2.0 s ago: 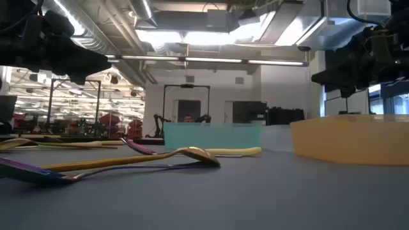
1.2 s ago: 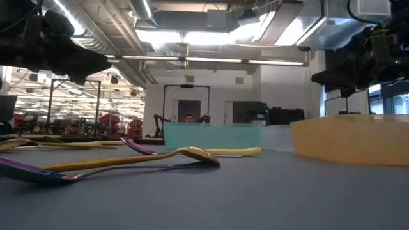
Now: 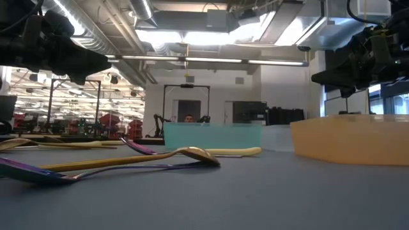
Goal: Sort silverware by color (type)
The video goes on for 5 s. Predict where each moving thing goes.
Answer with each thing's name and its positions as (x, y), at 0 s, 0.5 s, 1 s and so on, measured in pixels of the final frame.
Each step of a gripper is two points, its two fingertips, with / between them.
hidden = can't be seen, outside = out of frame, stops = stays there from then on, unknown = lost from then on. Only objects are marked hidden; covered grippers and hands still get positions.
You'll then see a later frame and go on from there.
yellow-handled knife: (210, 152) (210, 152) (210, 152) (210, 152) (210, 152) (210, 152) (210, 152) (210, 152) (210, 152) (210, 152) (212, 137)
robot's left gripper: (110, 64)/(107, 60) (110, 64)/(107, 60) (110, 64)/(107, 60) (110, 37)/(106, 30) (112, 35)/(108, 29) (115, 30)/(111, 24) (118, 38)/(114, 32) (119, 42)/(115, 35) stops
robot's right gripper: (313, 80)/(312, 80) (312, 76)/(312, 76) (312, 59)/(311, 60) (296, 61)/(296, 61) (259, 55)/(259, 56) (223, 44)/(223, 45) (197, 78)/(197, 87) (188, 119)/(190, 121) (205, 151)/(207, 149) (210, 158)/(211, 157) (214, 146)/(214, 145)

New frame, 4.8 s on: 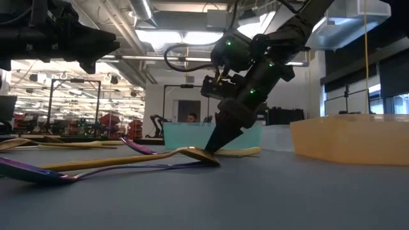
yellow-handled knife: (211, 152) (215, 113) (215, 91) (214, 86) (215, 103) (216, 116) (217, 130) (219, 146) stops
robot's left gripper: (120, 44)/(116, 38) (120, 44)/(116, 37) (120, 44)/(116, 37) (120, 44)/(116, 38) (120, 44)/(116, 38) (120, 44)/(116, 38) (120, 44)/(116, 38) (120, 44)/(116, 38) (123, 44)/(120, 38) (139, 55)/(136, 49) (145, 80)/(147, 77)
robot's right gripper: (211, 156)/(211, 156) (213, 112)/(213, 112) (216, 83)/(216, 83) (214, 79)/(215, 79) (217, 105)/(218, 104) (216, 116)/(217, 116) (215, 115)/(217, 113) (204, 69)/(205, 69) (207, 61)/(203, 62) (222, 70)/(215, 70) (231, 49)/(223, 50)

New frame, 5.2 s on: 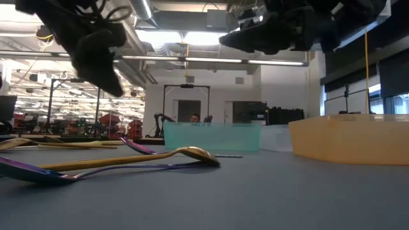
yellow-handled knife: (61, 146) (61, 146) (61, 146) (61, 146) (65, 139) (101, 104) (160, 73) (209, 59) (207, 98) (217, 144) (217, 144)
robot's left gripper: (118, 97)/(121, 95) (68, 118)/(73, 118) (61, 140)/(65, 143) (60, 149)/(63, 152) (60, 145)/(61, 146) (106, 100)/(107, 101) (164, 69)/(165, 70) (209, 60)/(210, 61) (212, 93)/(213, 95) (204, 85)/(209, 88) (142, 84)/(148, 86)
robot's right gripper: (229, 38)/(221, 39) (246, 42)/(233, 45) (247, 45)/(234, 47) (248, 48)/(235, 50) (247, 50)/(234, 51) (239, 56)/(229, 57) (229, 74)/(228, 72) (252, 94)/(252, 89) (254, 98)/(256, 93) (238, 81)/(240, 80) (234, 72)/(236, 70)

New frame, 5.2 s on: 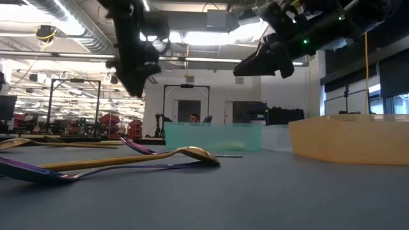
yellow-handled knife: (104, 142) (104, 142) (104, 142) (106, 139) (119, 122) (167, 93) (197, 84) (208, 117) (216, 144) stops
robot's left gripper: (133, 96)/(139, 99) (114, 122)/(119, 125) (107, 142)/(113, 145) (110, 144)/(112, 145) (126, 116)/(128, 117) (173, 92)/(174, 92) (204, 77)/(206, 77) (206, 95)/(209, 95) (176, 77)/(179, 75) (120, 77)/(123, 72) (39, 63)/(42, 54)
robot's right gripper: (235, 73)/(236, 70) (233, 80)/(232, 77) (233, 82)/(233, 79) (235, 85)/(234, 83) (237, 89)/(236, 87) (238, 91)/(237, 89) (238, 91)/(237, 89) (242, 97)/(241, 96) (241, 94)/(239, 92) (244, 88)/(239, 86) (254, 85)/(246, 83)

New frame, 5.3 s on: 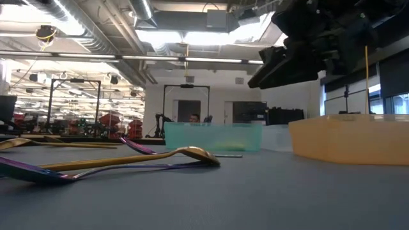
yellow-handled knife: hidden hidden hidden hidden hidden hidden (91, 64) (161, 80) (195, 83) (202, 96) (202, 123)
robot's left gripper: outside outside outside outside outside outside (97, 71)/(97, 69) (165, 83)/(165, 83) (202, 82)/(203, 83) (193, 100)/(194, 101) (194, 114)/(195, 115)
robot's right gripper: (261, 86)/(252, 86) (285, 79)/(269, 81) (302, 71)/(282, 74) (302, 71)/(282, 75) (301, 72)/(282, 75) (291, 75)/(275, 77) (294, 75)/(281, 75) (287, 87)/(279, 85) (272, 93)/(268, 90) (271, 96)/(268, 94) (272, 97)/(269, 95)

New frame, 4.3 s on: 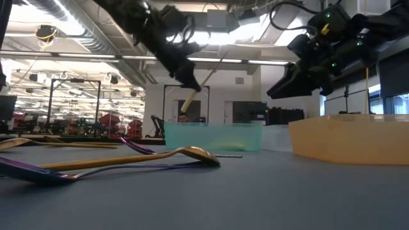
yellow-handled knife: (202, 85) (202, 112) (202, 139) (202, 144) stops
gold spoon: (52, 144) (52, 144) (52, 144) (52, 144) (52, 144) (52, 144) (63, 139) (117, 112) (171, 85) (211, 65) (232, 57)
robot's left gripper: (199, 89)/(200, 90) (193, 113)/(194, 114) (192, 104)/(194, 105) (138, 98)/(141, 98) (92, 121)/(95, 123) (78, 144)/(82, 145) (75, 150)/(78, 151) (108, 123)/(109, 123) (183, 53)/(183, 51) (242, 33)/(243, 32) (258, 19)/(259, 17)
robot's right gripper: (271, 96)/(268, 93) (272, 96)/(269, 95) (272, 97)/(269, 96) (272, 97)/(269, 96) (274, 99)/(271, 100) (275, 99)/(272, 100) (274, 95)/(270, 96) (273, 90)/(269, 92) (271, 72)/(265, 75) (271, 45)/(261, 53) (257, 35)/(248, 43)

